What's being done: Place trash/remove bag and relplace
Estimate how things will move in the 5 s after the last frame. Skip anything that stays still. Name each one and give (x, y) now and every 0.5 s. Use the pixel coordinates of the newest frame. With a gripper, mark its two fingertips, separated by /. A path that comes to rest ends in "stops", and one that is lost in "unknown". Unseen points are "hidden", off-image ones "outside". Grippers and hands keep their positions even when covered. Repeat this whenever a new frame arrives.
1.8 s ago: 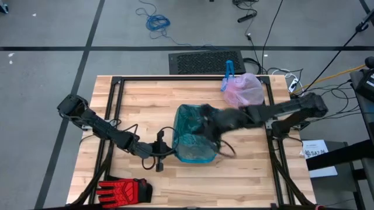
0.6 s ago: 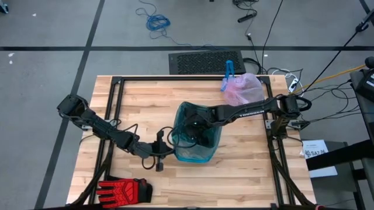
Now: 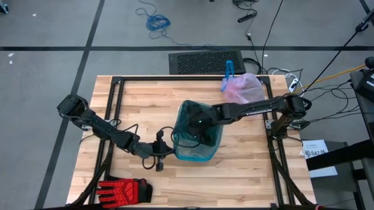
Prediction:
robot's right gripper: (188, 128)/(188, 128) (191, 127)/(191, 127) (190, 131)/(190, 131) (191, 133)/(191, 133) (192, 137)/(192, 137) (193, 137)/(193, 137) (192, 134)/(192, 134) (192, 139)/(192, 139) (192, 139)/(192, 139) (192, 142)/(192, 142) (190, 138)/(190, 138)

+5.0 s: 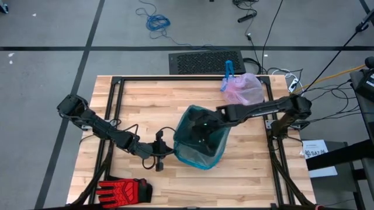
robot's left gripper: (176, 152)/(176, 152) (176, 152)/(176, 152) (176, 152)/(176, 152) (176, 152)/(176, 152) (177, 150)/(177, 150) (176, 149)/(176, 149) (169, 150)/(169, 150) (168, 147)/(168, 147) (166, 143)/(166, 143) stops
robot's right gripper: (190, 138)/(190, 138) (189, 143)/(189, 143) (190, 134)/(190, 134) (211, 110)/(211, 110) (216, 115)/(216, 115) (212, 121)/(212, 121) (208, 126)/(208, 126) (213, 121)/(213, 121) (225, 117)/(225, 117) (229, 138)/(229, 138) (217, 148)/(217, 148)

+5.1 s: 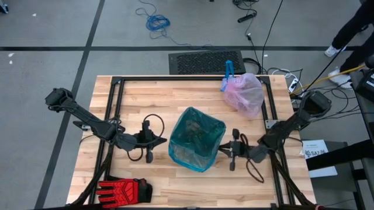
bin lined with teal bag: (197, 139) (195, 137) (194, 136) (190, 133) (192, 132) (196, 131) stops
robot's left gripper: (167, 141)/(167, 141) (166, 141)/(166, 141) (166, 141)/(166, 141) (166, 141)/(166, 141) (168, 139)/(168, 139) (175, 141)/(175, 141) (176, 141)/(176, 141) (167, 136)/(167, 136) (164, 126)/(164, 126) (163, 116)/(163, 116) (155, 120)/(155, 120)
robot's right gripper: (215, 148)/(215, 148) (214, 138)/(214, 138) (216, 147)/(216, 147) (208, 132)/(208, 132) (218, 131)/(218, 131) (222, 137)/(222, 137) (218, 128)/(218, 128) (224, 130)/(224, 130) (235, 128)/(235, 128) (240, 120)/(240, 120) (235, 121)/(235, 121)

